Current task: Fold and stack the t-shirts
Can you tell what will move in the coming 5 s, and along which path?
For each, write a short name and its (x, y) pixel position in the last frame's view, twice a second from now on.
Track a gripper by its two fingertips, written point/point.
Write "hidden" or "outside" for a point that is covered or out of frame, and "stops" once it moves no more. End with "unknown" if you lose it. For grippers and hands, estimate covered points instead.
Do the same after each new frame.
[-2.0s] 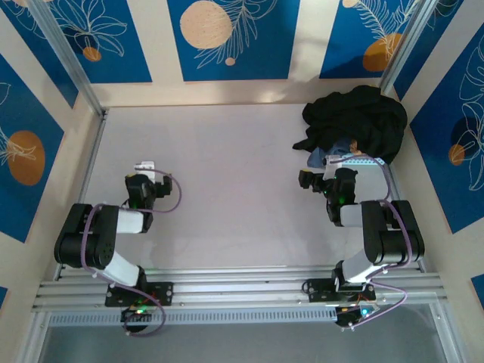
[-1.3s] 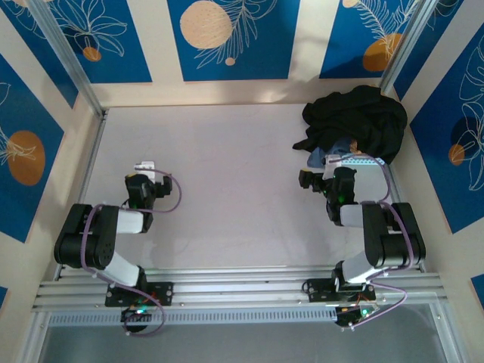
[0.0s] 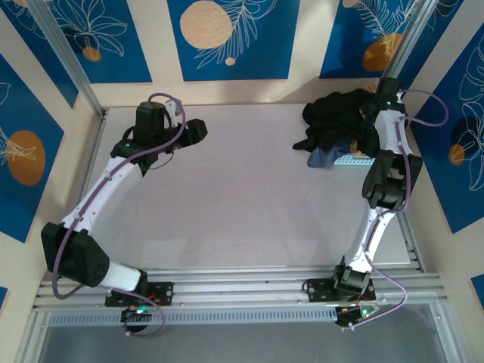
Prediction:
black t-shirt with floral print: (353, 124) (341, 107) (272, 98) (221, 179) (233, 193) (235, 193) (234, 189) (232, 187) (231, 189) (231, 191) (229, 184)
robot's left gripper: (191, 133)/(206, 128) (190, 135)/(201, 131) (159, 140)/(172, 136) (151, 166)/(170, 159) (177, 203)/(196, 190) (199, 192)/(211, 182) (205, 168)/(206, 167) (190, 185)/(203, 178) (185, 198)/(202, 190) (197, 188)/(203, 186) (193, 175)/(193, 175)
robot's right gripper: (366, 113)/(368, 117) (354, 72)/(355, 73) (274, 36)/(274, 36) (247, 170)/(248, 170) (276, 203)/(285, 205) (288, 193)/(300, 203) (286, 196)/(286, 196) (286, 188)/(286, 189) (286, 190)/(290, 195) (288, 190)/(293, 196) (284, 185)/(291, 197)

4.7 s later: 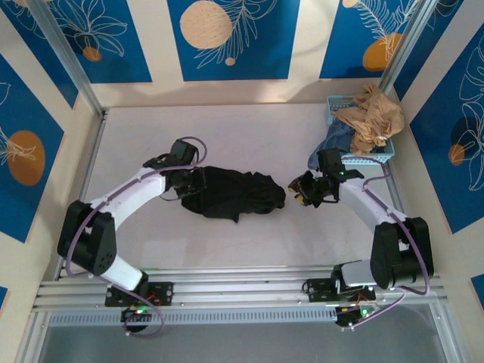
black t-shirt with floral print: (231, 192) (227, 179) (224, 166) (225, 126) (220, 123) (217, 142) (219, 163) stops
robot's left gripper: (202, 187)/(202, 187) (189, 173)/(189, 173) (168, 126)/(168, 126) (127, 62)/(127, 62) outside (136, 61)/(148, 49) (171, 193)/(185, 183) (182, 224)/(189, 218) (178, 194)/(178, 193) (203, 222)/(217, 219) (214, 234)/(228, 234)
robot's right gripper: (291, 189)/(296, 196) (277, 188)/(283, 200) (281, 134)/(281, 134) (290, 80)/(291, 80) (293, 39)/(294, 39) (256, 73)/(266, 82) (272, 154)/(281, 161) (277, 184)/(287, 192) (278, 181)/(281, 183) (278, 180)/(286, 185) (284, 169)/(295, 176)

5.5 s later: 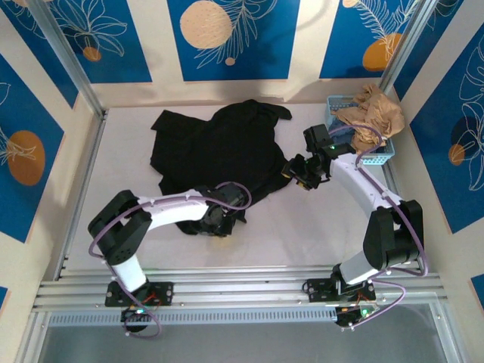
black t-shirt with floral print: (219, 163) (214, 161) (209, 159) (203, 157) (203, 157) (207, 155) (203, 159) (203, 166) (203, 167) (202, 166) (204, 148)
robot's left gripper: (220, 234)/(221, 234) (194, 221)/(194, 221) (128, 182)/(128, 182) (125, 163)/(125, 163) (123, 156)/(123, 156) (139, 152)/(139, 152) (132, 162)/(132, 162) (128, 177)/(128, 177) (128, 183)/(128, 183) (128, 185)/(128, 185) (126, 133)/(126, 133)
robot's right gripper: (287, 175)/(298, 182) (292, 174)/(303, 182) (289, 180)/(300, 188) (258, 197)/(268, 204) (253, 191)/(253, 192) (285, 169)/(285, 169) (247, 198)/(247, 198) (246, 207)/(260, 209) (264, 219)/(277, 224) (264, 220)/(264, 220) (284, 123)/(284, 123)

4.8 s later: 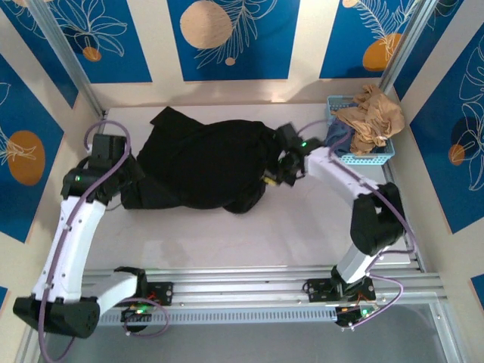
black t-shirt with floral print: (200, 163) (211, 126) (206, 145) (204, 153) (203, 155) (203, 157) (206, 167) (213, 172) (218, 178) (219, 173) (218, 167)
robot's left gripper: (131, 173)/(131, 173) (92, 88)/(92, 88) (51, 49)/(51, 49) (116, 51)/(116, 51) (50, 27)/(50, 27) (168, 215)/(168, 215) (171, 228)/(171, 228) (167, 242)/(167, 242) (144, 244)/(144, 244) (137, 197)/(137, 197) (139, 171)/(139, 171)
robot's right gripper: (269, 180)/(269, 180) (306, 90)/(306, 90) (325, 68)/(325, 68) (293, 47)/(293, 47) (341, 18)/(342, 19) (291, 177)/(291, 177) (309, 201)/(310, 201) (322, 213)/(322, 213) (326, 225)/(326, 225) (323, 215)/(324, 215) (321, 196)/(321, 196)

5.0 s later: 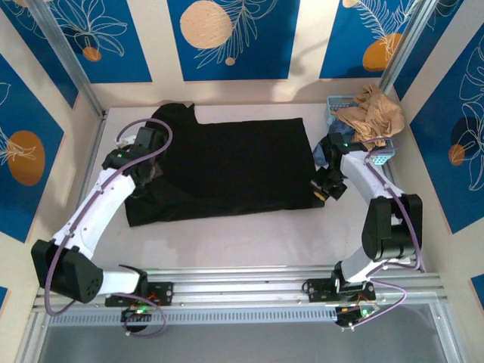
robot's left gripper: (139, 171)/(139, 171) (139, 160)/(139, 160) (139, 150)/(139, 150) (135, 151)/(135, 151) (138, 145)/(138, 145) (124, 166)/(138, 157) (141, 199)/(146, 193) (131, 208)/(135, 204) (121, 196)/(128, 188) (157, 192)/(168, 180) (160, 195)/(166, 187)
robot's right gripper: (321, 196)/(321, 196) (316, 183)/(316, 183) (314, 177)/(314, 178) (313, 172)/(314, 172) (312, 171)/(312, 172) (312, 164)/(324, 174) (302, 189)/(307, 193) (301, 198)/(307, 202) (295, 193)/(309, 204) (284, 175)/(296, 189) (283, 172)/(295, 187)

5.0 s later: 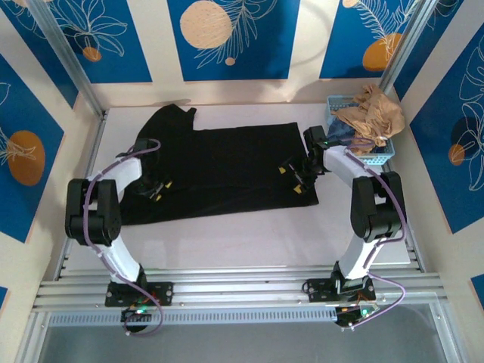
robot's left gripper: (160, 195)/(166, 187) (165, 168)/(165, 168) (187, 157)/(187, 157) (185, 161)/(193, 161) (183, 163)/(193, 159) (224, 195)/(231, 191) (222, 198)/(229, 195) (223, 185)/(230, 181) (220, 177)/(226, 175) (171, 183)/(177, 179) (138, 207)/(142, 203)
robot's right gripper: (283, 173)/(295, 187) (284, 167)/(294, 181) (286, 166)/(297, 180) (286, 166)/(297, 179) (288, 171)/(299, 187) (287, 172)/(297, 189) (292, 161)/(298, 177) (294, 156)/(297, 168) (297, 162)/(301, 170) (298, 191)/(302, 195) (298, 197)/(303, 202)

